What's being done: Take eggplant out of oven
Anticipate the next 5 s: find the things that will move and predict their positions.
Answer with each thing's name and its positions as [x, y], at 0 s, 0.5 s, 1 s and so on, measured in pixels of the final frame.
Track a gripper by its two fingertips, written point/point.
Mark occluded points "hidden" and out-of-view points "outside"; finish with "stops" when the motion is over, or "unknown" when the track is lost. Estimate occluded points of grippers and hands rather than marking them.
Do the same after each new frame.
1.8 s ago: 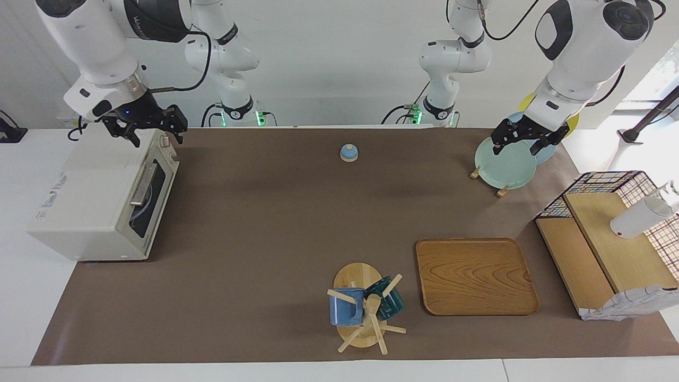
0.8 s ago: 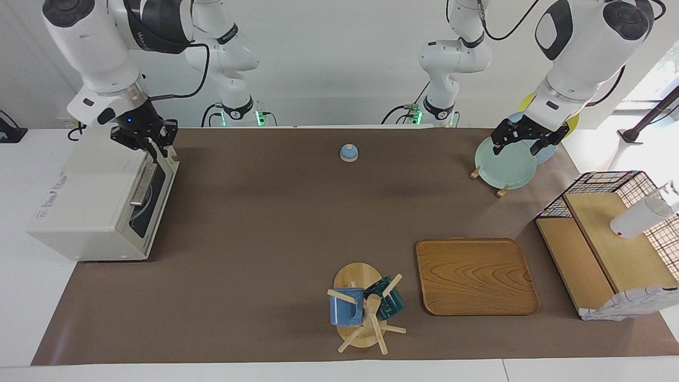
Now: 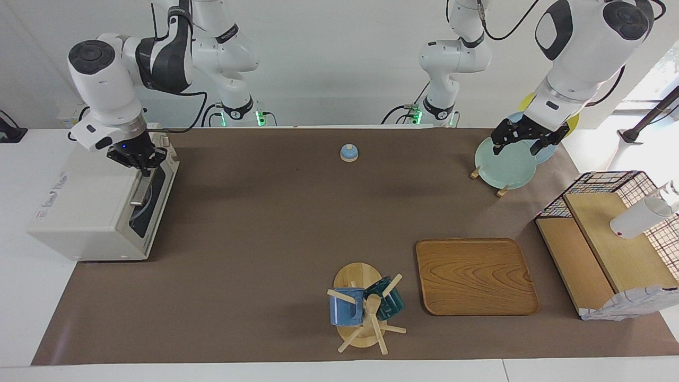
toaster oven door: [152, 198] [152, 198] [163, 200] [182, 208] [184, 212] stops
light blue plate: [139, 201] [139, 201] [140, 200] [144, 200] [148, 201] [153, 201] [153, 201] [153, 201] [153, 201] [155, 198] [196, 190]
dark purple eggplant: hidden hidden [139, 194] [152, 194] [156, 195] [163, 195] [163, 195] [163, 195] [163, 195] [166, 194] [195, 191]
robot's right gripper: [146, 174]/[146, 174] [149, 175]/[149, 175] [179, 182]/[179, 182] [212, 206]/[212, 206] [215, 209]/[215, 209] [225, 206]/[226, 206] [203, 199]/[221, 197] [183, 190]/[204, 188] [182, 193]/[200, 190] [188, 192]/[191, 191] [197, 188]/[198, 188]

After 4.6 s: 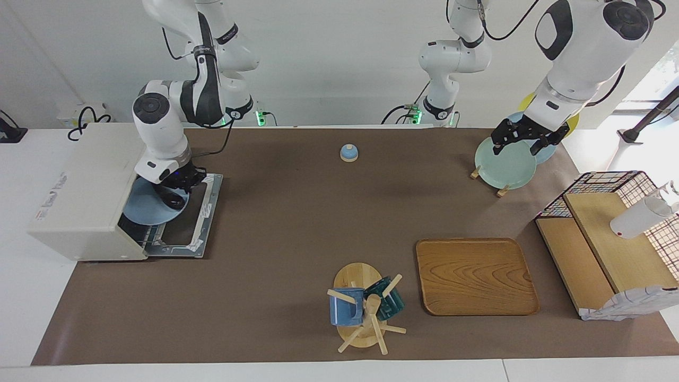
light blue plate: [155, 197] [200, 189] [252, 186] [313, 189] [348, 196] [353, 200] stops
dark purple eggplant: [167, 194] [198, 191] [242, 189] [303, 190] [338, 195] [348, 199] stops
robot's left gripper: [496, 153]/[531, 153] [496, 153]/[531, 153] [496, 153]/[531, 153] [497, 153]/[531, 153] [500, 153]/[535, 152] [500, 153]/[534, 152] [501, 154]/[535, 152] [464, 164]/[498, 162] [391, 170]/[423, 172] [342, 182]/[370, 188] [330, 191]/[356, 197]
robot's right gripper: [188, 191]/[190, 191] [203, 186]/[204, 186] [296, 172]/[296, 172] [363, 183]/[364, 183] [380, 193]/[381, 193] [377, 198]/[381, 198] [360, 193]/[365, 193] [261, 189]/[262, 190] [233, 204]/[233, 204] [219, 213]/[219, 213] [216, 215]/[217, 215]

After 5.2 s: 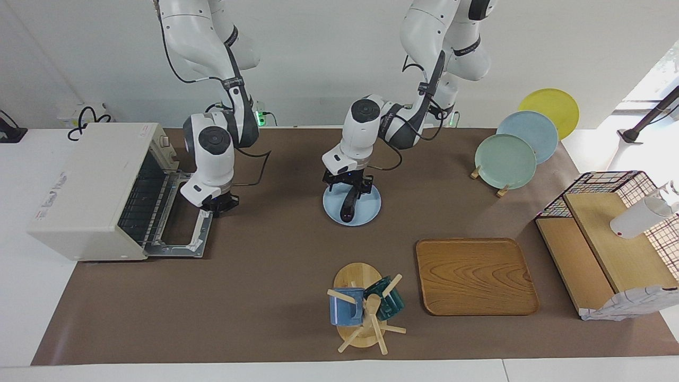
toaster oven door: [185, 214] [167, 204] [154, 198] stops
dark purple eggplant: [350, 201] [349, 201] [353, 204] [381, 210] [439, 226] [485, 265] [486, 276] stops
robot's left gripper: [332, 192]/[358, 199] [333, 193]/[357, 199] [344, 200]/[352, 202] [372, 204]/[381, 204] [448, 225]/[457, 225] [478, 260]/[487, 259] [474, 270]/[483, 269] [471, 268]/[495, 266] [501, 215]/[533, 213] [505, 144]/[539, 143] [494, 142]/[527, 141]
robot's right gripper: [216, 214]/[216, 214] [193, 198]/[193, 198] [151, 184]/[151, 184] [148, 168]/[148, 168] [157, 158]/[165, 157] [150, 154]/[186, 149] [152, 157]/[190, 152] [150, 156]/[188, 151] [146, 155]/[184, 151] stops

